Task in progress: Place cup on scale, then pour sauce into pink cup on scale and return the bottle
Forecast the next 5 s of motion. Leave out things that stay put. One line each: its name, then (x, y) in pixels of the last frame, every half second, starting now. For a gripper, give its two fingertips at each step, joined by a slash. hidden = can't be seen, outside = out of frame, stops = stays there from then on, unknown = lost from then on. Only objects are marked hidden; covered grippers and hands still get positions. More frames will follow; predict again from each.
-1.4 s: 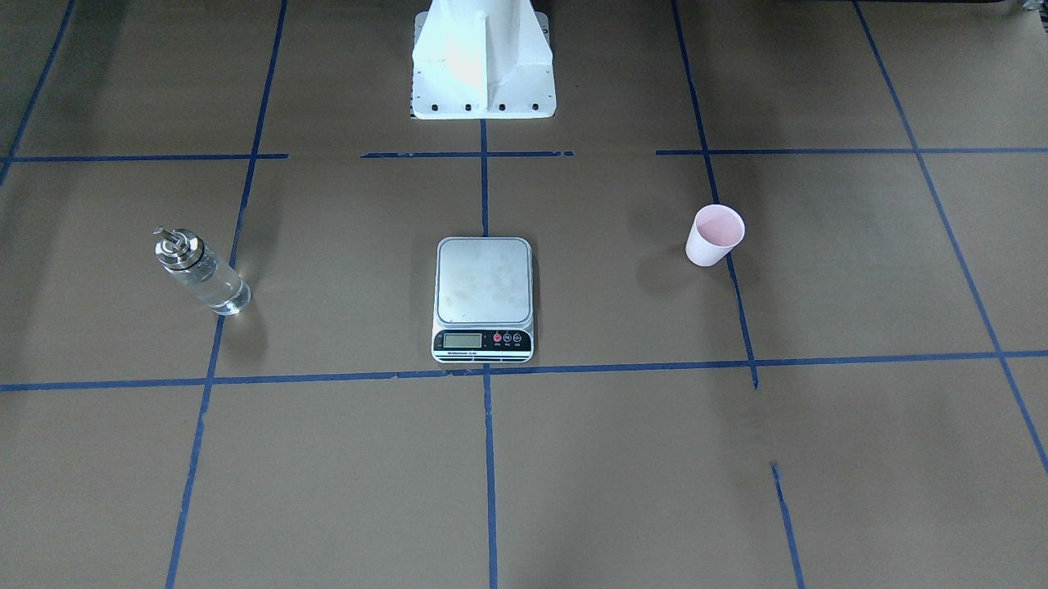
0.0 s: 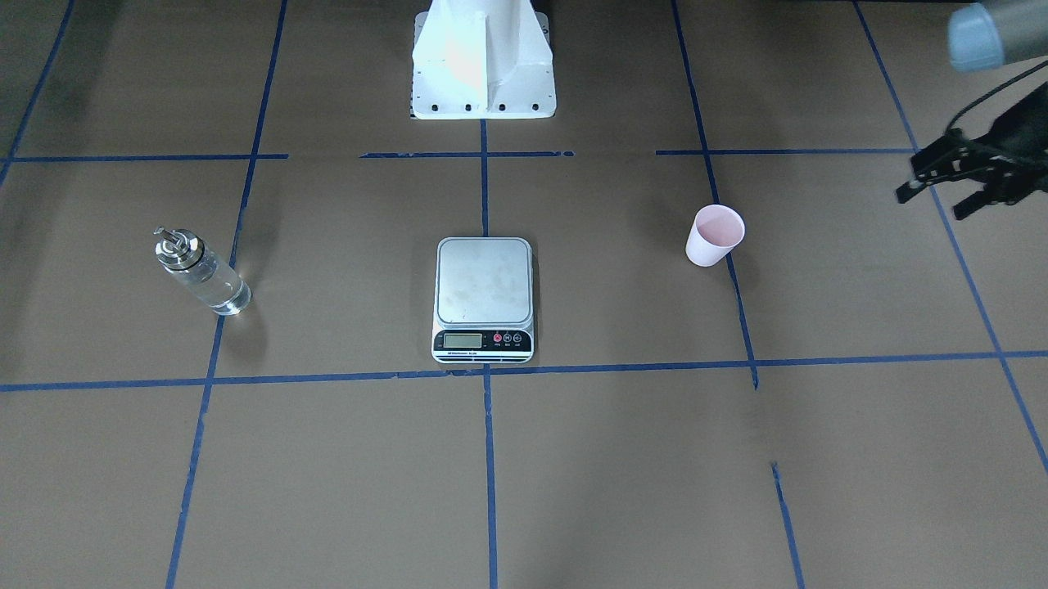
pink cup: (714, 236) (714, 236) (714, 236) (713, 234) (710, 230) (700, 226) (613, 226) (535, 229) (505, 248) (483, 262) (481, 263)
robot's left gripper: (947, 215)/(893, 199) (806, 209)/(753, 200) (776, 224)/(724, 219) (769, 232)/(718, 229) (749, 234)/(714, 232) (725, 219)/(723, 219) (659, 204)/(658, 204) (550, 221)/(548, 221) (511, 243)/(509, 243) (505, 251)/(503, 251) (504, 253)/(501, 253)

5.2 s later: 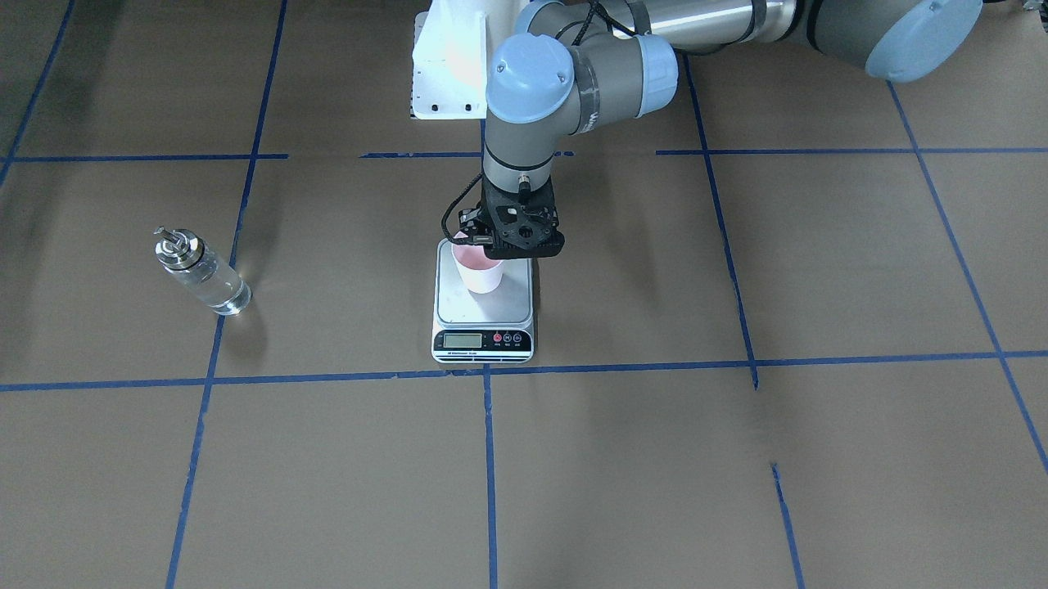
robot's left gripper: (504, 253)/(502, 254) (507, 256)/(501, 256) (510, 252)/(489, 253) (577, 219)/(542, 217) (623, 210)/(589, 208) (646, 220)/(612, 219) (651, 223)/(617, 223) stops
robot's right gripper: outside outside outside outside (21, 228)/outside (92, 213)/(42, 239) (136, 213)/(84, 236) (182, 205)/(131, 228) (232, 208)/(178, 227) (230, 212)/(176, 226) (236, 228)/(177, 238)

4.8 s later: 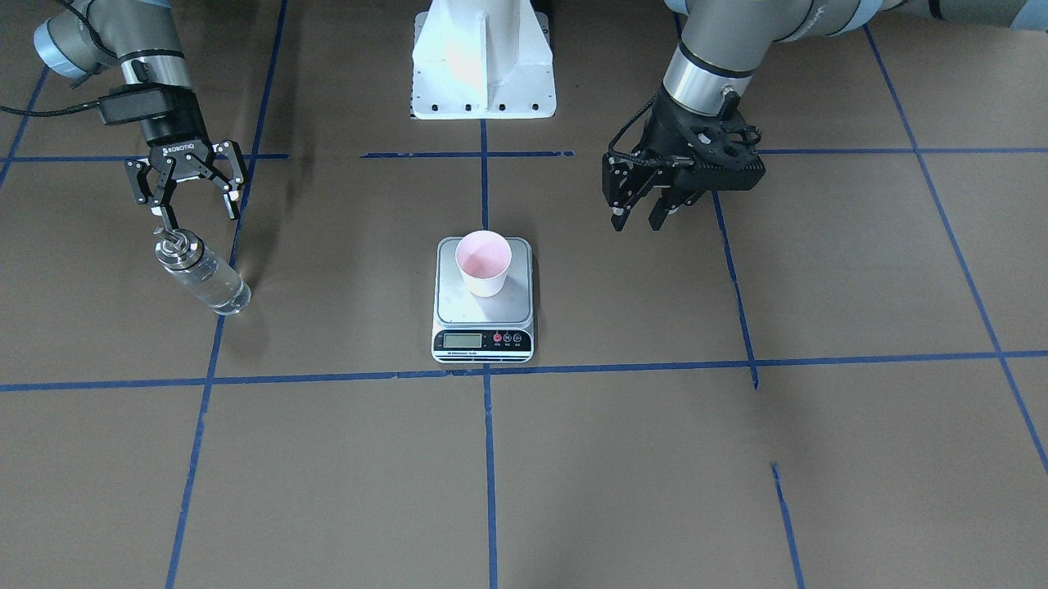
clear glass bottle with metal spout: (203, 272) (203, 272) (203, 272) (203, 272) (203, 272) (203, 272) (204, 271) (206, 267) (208, 263) (234, 253) (278, 244)
robot's right gripper: (235, 221)/(178, 234) (238, 231)/(176, 241) (241, 245)/(180, 253) (247, 256)/(187, 263) (243, 265)/(183, 271) (246, 281)/(186, 286) (244, 292)/(185, 296) (238, 297)/(195, 300) (240, 292)/(196, 296) (262, 284)/(215, 286) (303, 279)/(253, 277)

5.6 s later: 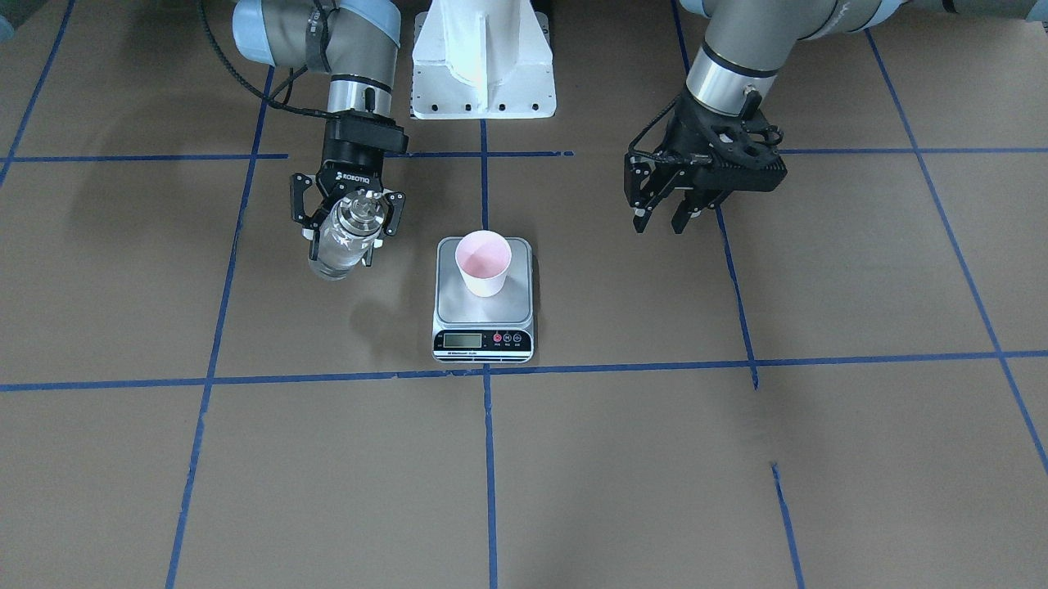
clear glass bottle with metal spout: (347, 234) (358, 238) (370, 241) stops
robot's left gripper: (674, 229)/(638, 228) (724, 238)/(687, 235) (740, 241)/(702, 238) (742, 240)/(704, 237) (741, 238)/(704, 235) (743, 234)/(704, 231) stops
robot's right gripper: (365, 266)/(318, 261) (367, 263)/(326, 256) (372, 263)/(337, 257) (377, 265)/(349, 259) stops

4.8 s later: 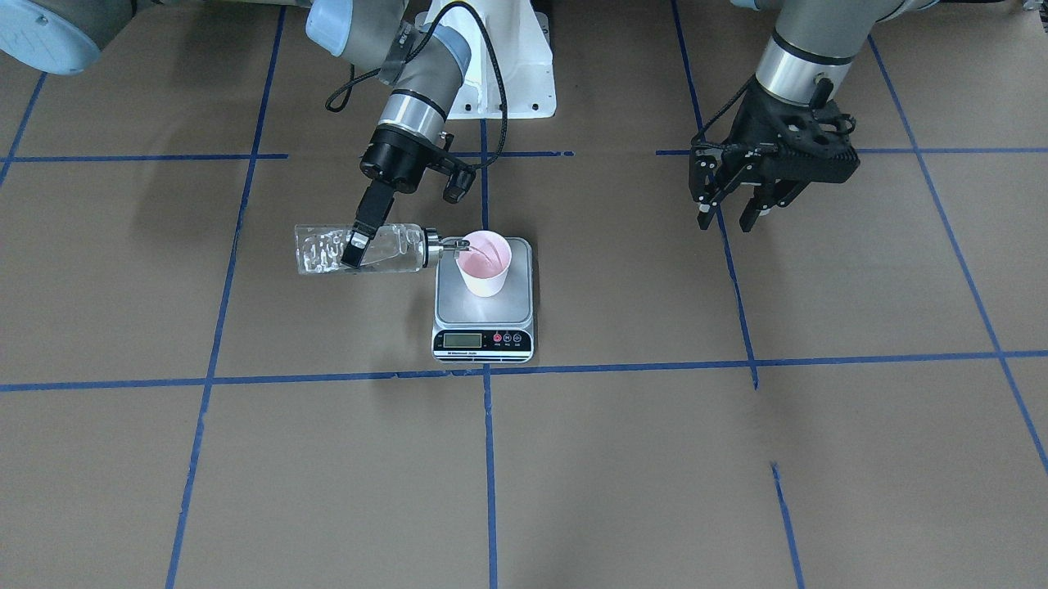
clear glass bottle with metal spout: (370, 249) (375, 249) (380, 249) (385, 249) (363, 248) (338, 247) (286, 247) (234, 247) (225, 252) (220, 257) (218, 261)
robot's right gripper: (349, 271)/(350, 266) (352, 272)/(344, 265) (369, 272)/(348, 263) (388, 273)/(358, 268) (390, 272)/(349, 273) (368, 273)/(322, 278) (316, 272)/(268, 275) (268, 274)/(222, 277) (258, 283)/(213, 285) (255, 285)/(212, 287) (252, 291)/(209, 292)

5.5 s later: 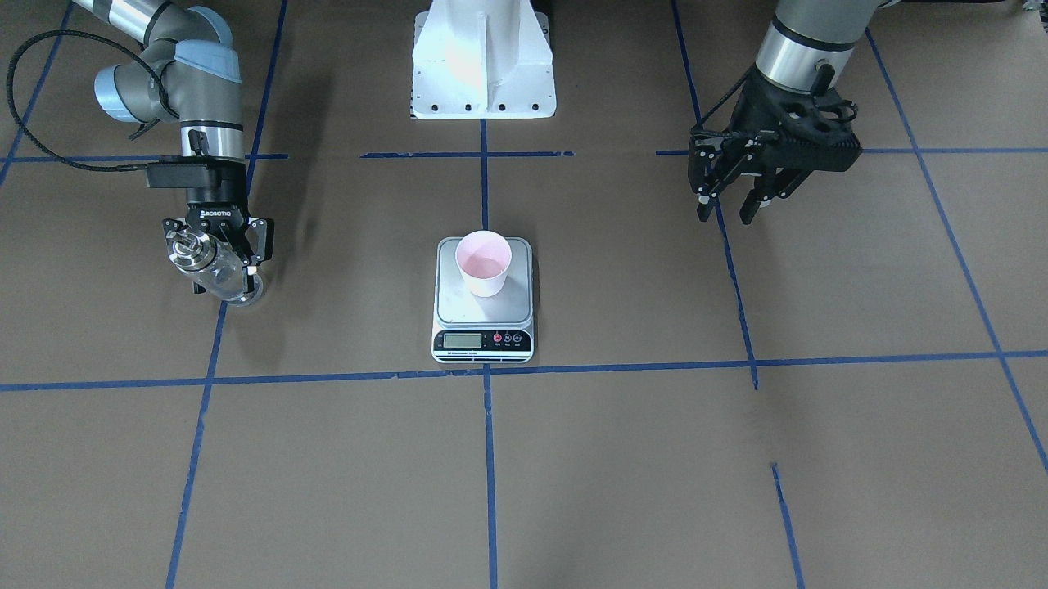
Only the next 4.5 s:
robot's left gripper: (741, 220)/(702, 217) (740, 220)/(701, 217) (740, 220)/(701, 217) (740, 220)/(700, 217) (741, 220)/(701, 217) (742, 218)/(702, 215) (744, 218)/(704, 215) (746, 221)/(706, 218) (762, 234)/(720, 230) (894, 286)/(847, 275)
robot's right gripper: (248, 293)/(205, 294) (248, 292)/(199, 293) (250, 288)/(189, 288) (265, 277)/(205, 278) (270, 262)/(210, 264) (261, 243)/(201, 246) (224, 218)/(164, 224) (170, 212)/(110, 223) (47, 253)/outside outside

